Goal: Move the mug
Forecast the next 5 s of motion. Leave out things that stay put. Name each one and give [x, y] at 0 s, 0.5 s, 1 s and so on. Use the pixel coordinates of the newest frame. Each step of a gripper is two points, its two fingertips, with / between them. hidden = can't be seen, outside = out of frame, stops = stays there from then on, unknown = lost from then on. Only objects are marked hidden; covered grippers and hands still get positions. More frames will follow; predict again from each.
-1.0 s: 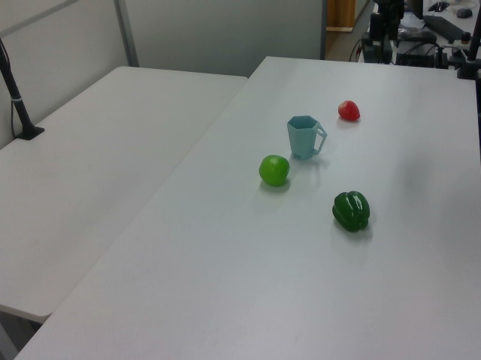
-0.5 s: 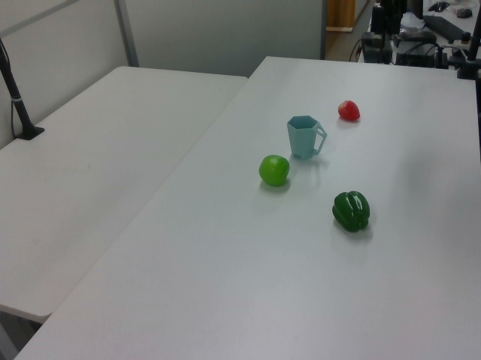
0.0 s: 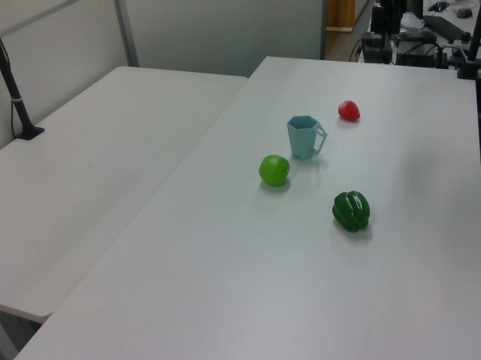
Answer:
light blue hexagonal mug: [305, 137] [305, 137] [305, 137] [305, 137] [305, 137] [305, 137] [305, 137] [305, 137] [304, 138] [304, 138] [320, 125]
gripper: [395, 33]/[380, 47] [394, 34]/[378, 47] [391, 39]/[375, 49] [364, 55]/[349, 66] [334, 109]/[319, 122] [331, 132]/[318, 145] [331, 136]/[320, 147] [326, 135]/[317, 143] [324, 139]/[319, 146] [323, 142]/[319, 147] [335, 125]/[331, 129]

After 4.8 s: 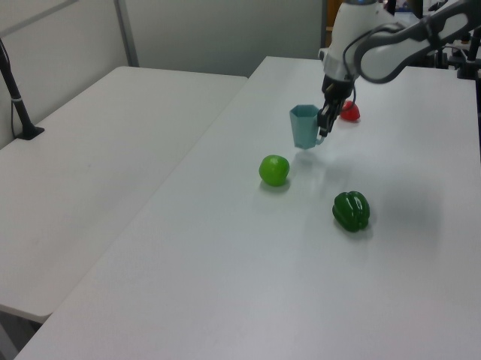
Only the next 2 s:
light blue hexagonal mug: [307, 126] [349, 123] [369, 140] [374, 147] [374, 148]
gripper: [325, 133]/[322, 137] [368, 126]/[365, 130] [393, 144]/[390, 149] [394, 149]/[392, 154] [399, 141]/[392, 158]

